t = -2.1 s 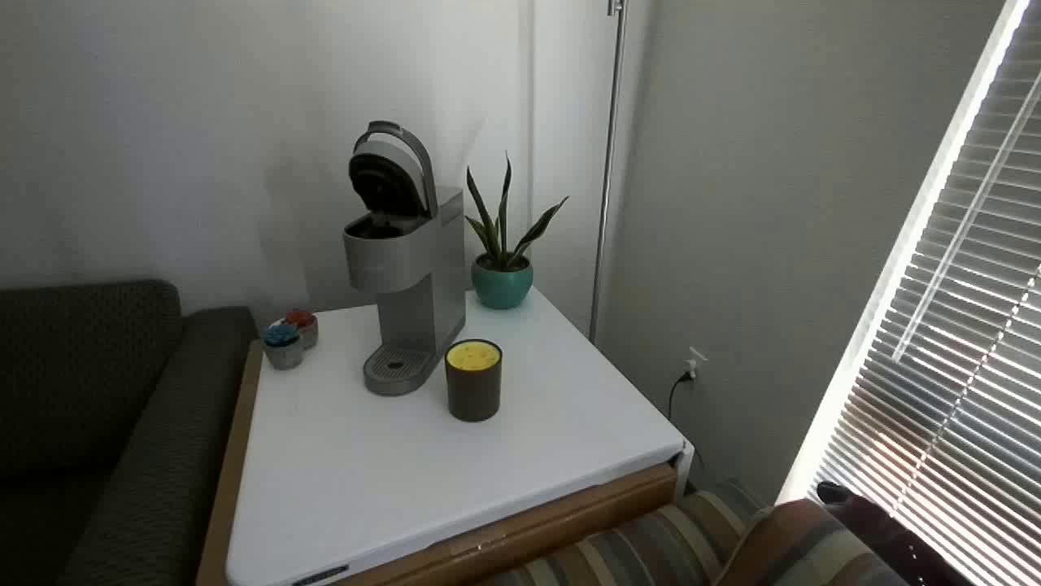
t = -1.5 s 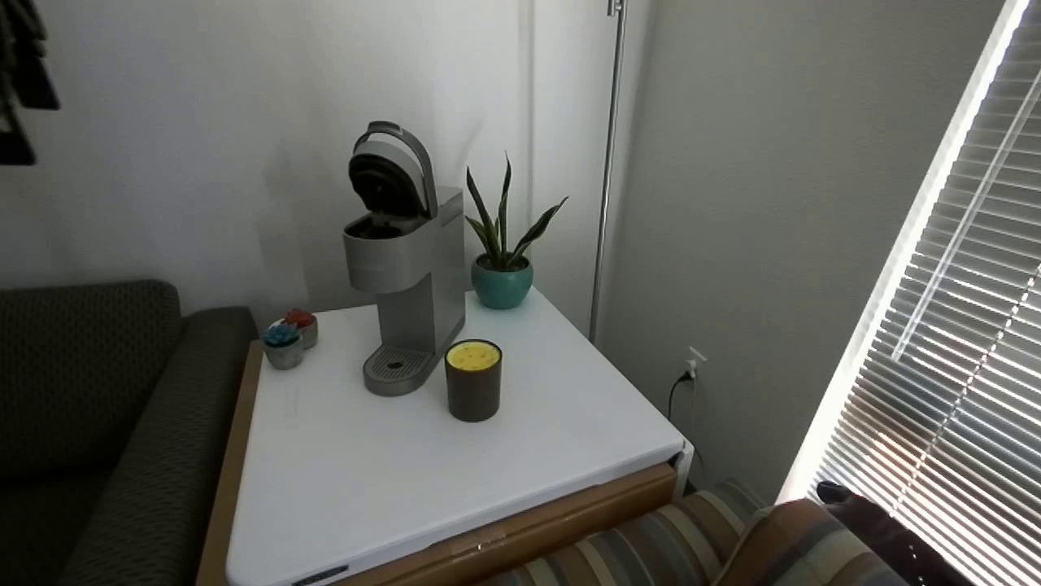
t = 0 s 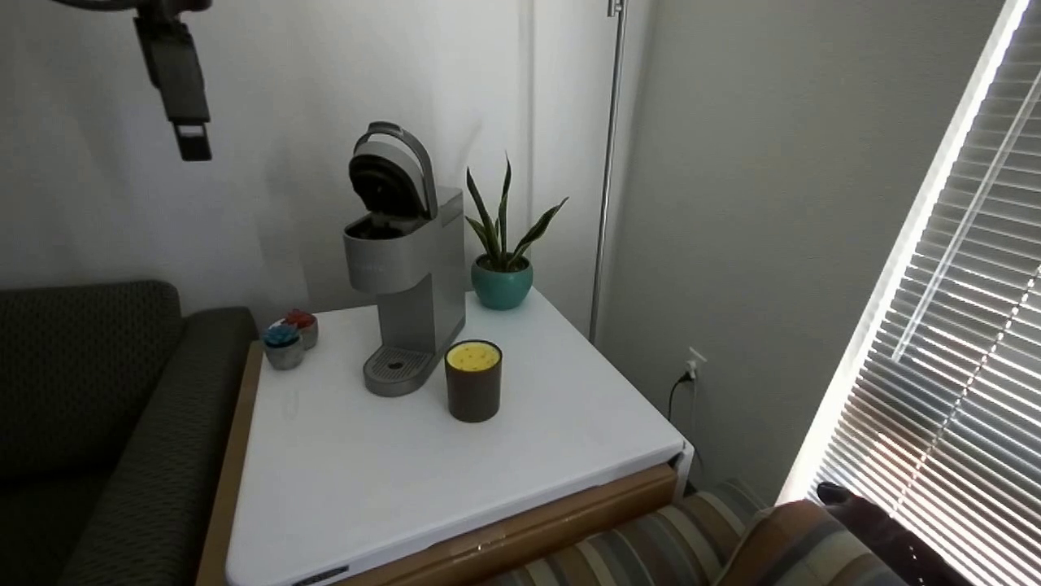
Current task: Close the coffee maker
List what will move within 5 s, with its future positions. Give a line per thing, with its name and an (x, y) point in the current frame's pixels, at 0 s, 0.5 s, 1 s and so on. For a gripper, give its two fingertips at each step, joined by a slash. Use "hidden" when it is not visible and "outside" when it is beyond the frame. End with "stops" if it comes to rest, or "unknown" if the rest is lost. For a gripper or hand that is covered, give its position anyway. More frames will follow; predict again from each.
gripper: (201, 157)/(184, 116) (238, 152)/(213, 113) (263, 143)/(242, 109) (359, 113)/(341, 79) (370, 115)/(355, 81) (384, 99)/(374, 65) (411, 110)/(395, 81) (425, 112)/(407, 91) (407, 89)/(400, 81) (409, 94)/(409, 93) (404, 118)/(403, 118)

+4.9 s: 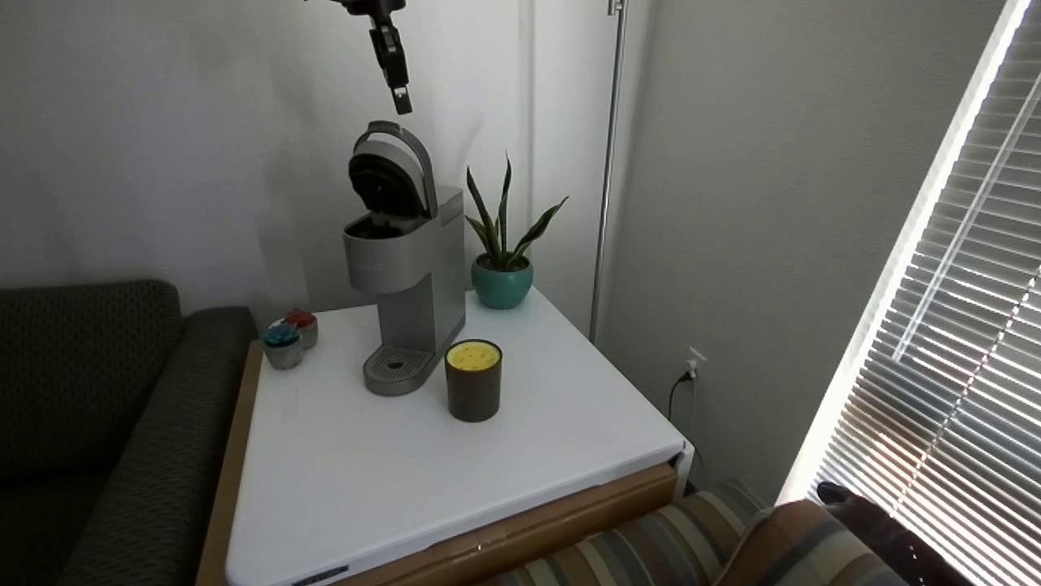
gray coffee maker lid with handle: (392, 169) (391, 172) (388, 175) (387, 179) (386, 183) (385, 187) (384, 193) (384, 198) (384, 202) stops
gripper: (406, 112)/(406, 112) (395, 126)/(395, 126) (385, 130)/(385, 130) (379, 136)/(379, 136) (374, 144)/(374, 144) (370, 151)/(370, 151) (361, 181)/(361, 180) (356, 191)/(356, 191) (355, 198)/(355, 198) (357, 208)/(357, 208) (379, 174)/(379, 174)

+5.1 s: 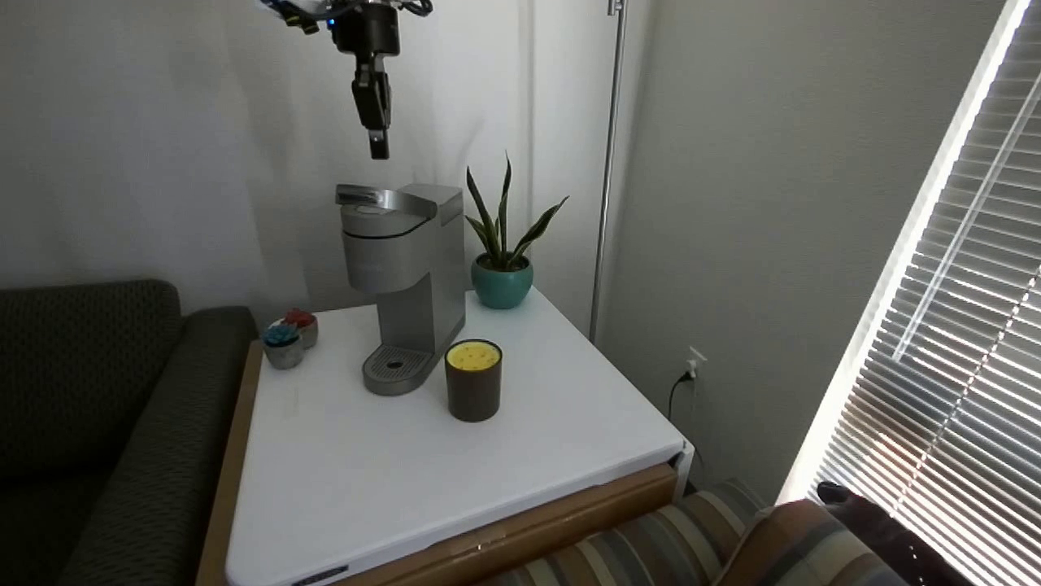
gripper: (383, 161)/(383, 161) (368, 133)/(368, 133) (362, 134)/(362, 134) (347, 149)/(347, 149) (349, 167)/(349, 167) (356, 166)/(356, 166) (343, 142)/(343, 142) (340, 143)/(340, 142) (343, 145)/(343, 144) (339, 166)/(339, 166) (332, 202)/(332, 202)

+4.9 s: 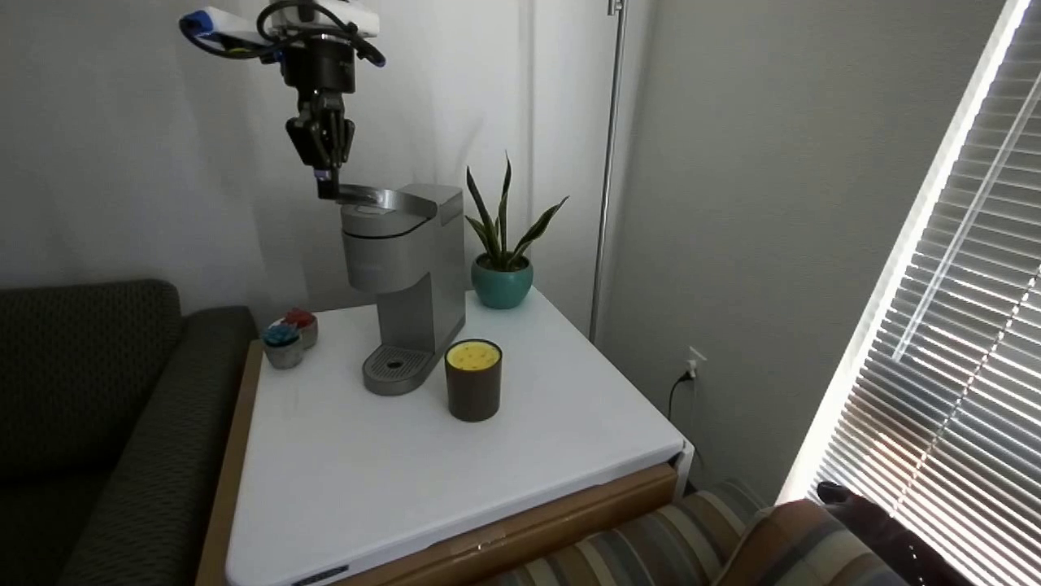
gripper: (332, 198)/(333, 198) (333, 206)/(333, 205) (337, 179)/(338, 179) (357, 175)/(357, 175) (362, 179)/(362, 179) (355, 202)/(355, 202) (348, 224)/(349, 224) (348, 222)/(348, 222) (337, 192)/(338, 192) (326, 156)/(327, 155) (294, 148)/(295, 148)

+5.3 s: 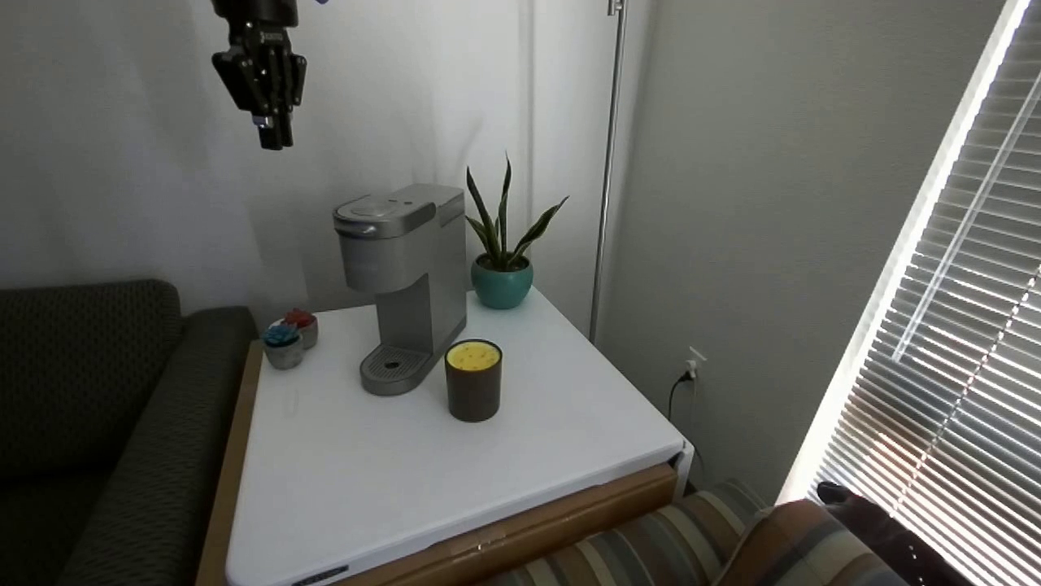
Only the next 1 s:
gripper: (278, 149)/(285, 146) (252, 146)/(281, 137) (236, 142)/(273, 131)

